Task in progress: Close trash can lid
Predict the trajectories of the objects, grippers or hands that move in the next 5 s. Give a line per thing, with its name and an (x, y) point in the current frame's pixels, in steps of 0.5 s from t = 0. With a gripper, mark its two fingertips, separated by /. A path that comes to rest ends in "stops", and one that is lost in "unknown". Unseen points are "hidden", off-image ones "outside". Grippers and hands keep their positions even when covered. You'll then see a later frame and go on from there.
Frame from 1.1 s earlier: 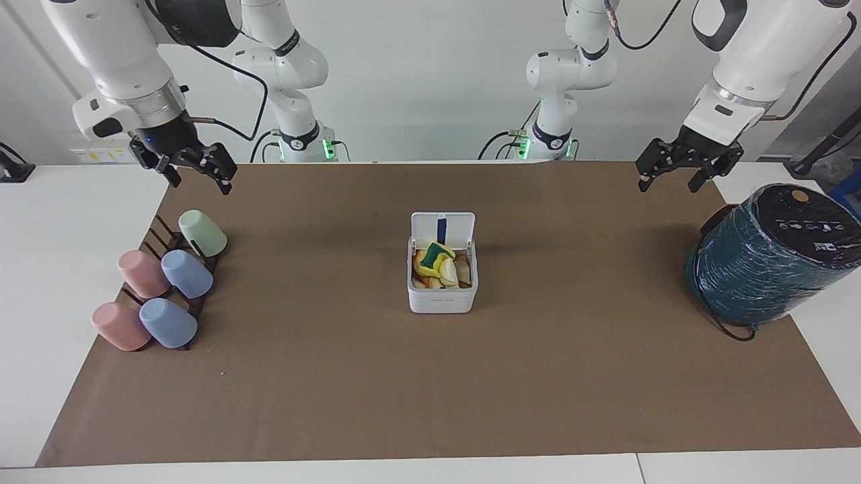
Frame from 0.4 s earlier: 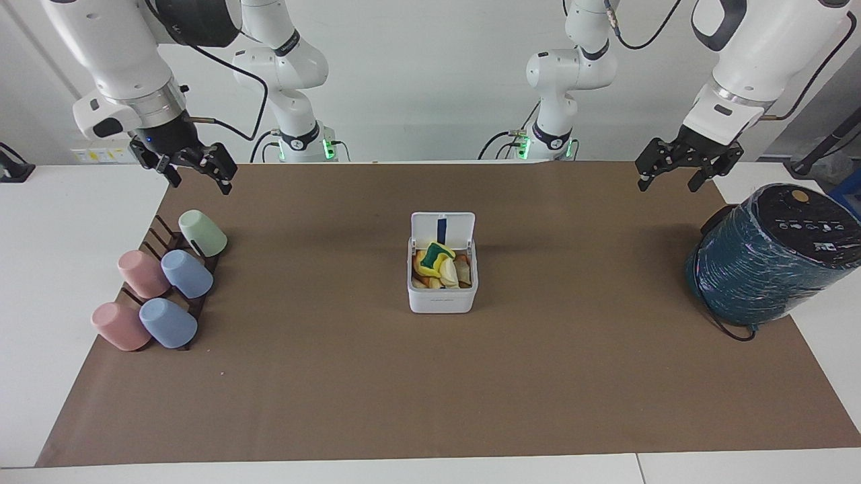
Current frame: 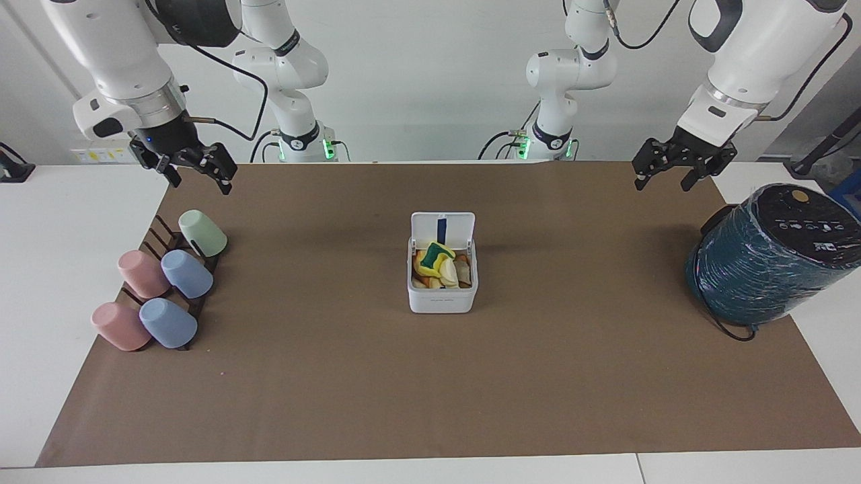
white trash can lid: (443, 230) (443, 230) (443, 230) (443, 230) (442, 231) (442, 233) (442, 237) (441, 244) (441, 249) (441, 255) (441, 261)
robot's left gripper: (619, 186)/(644, 185) (550, 186)/(550, 186) (501, 190)/(501, 190) (473, 198)/(474, 198) (467, 217)/(467, 217) (460, 220)/(460, 220) (450, 229)/(450, 229) (458, 246)/(458, 245) (457, 254)/(457, 254) (453, 266)/(454, 266) (449, 277)/(449, 277)

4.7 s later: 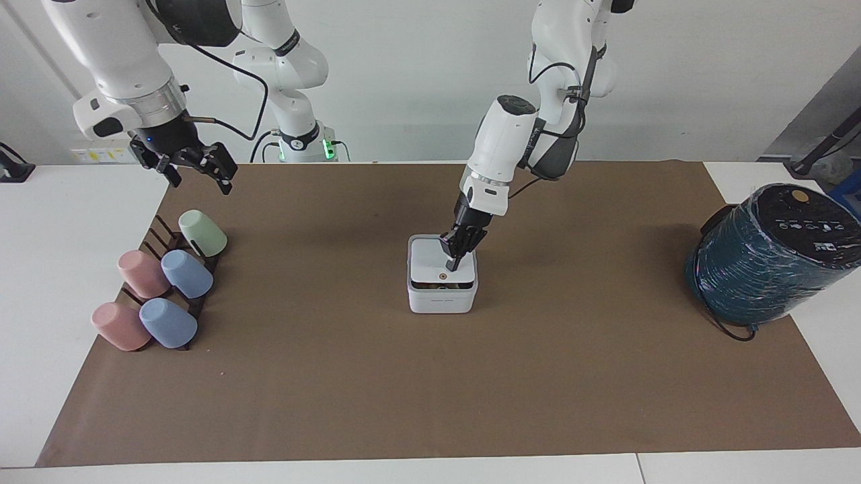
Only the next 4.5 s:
robot's left gripper: (451, 272)/(451, 272) (448, 279)/(448, 279) (447, 282)/(448, 282) (447, 281)/(447, 280) (459, 263)/(459, 262) (536, 242)/(536, 242) (617, 228)/(621, 227) (634, 182)/(664, 178) (632, 176)/(676, 172) (635, 178)/(678, 174)

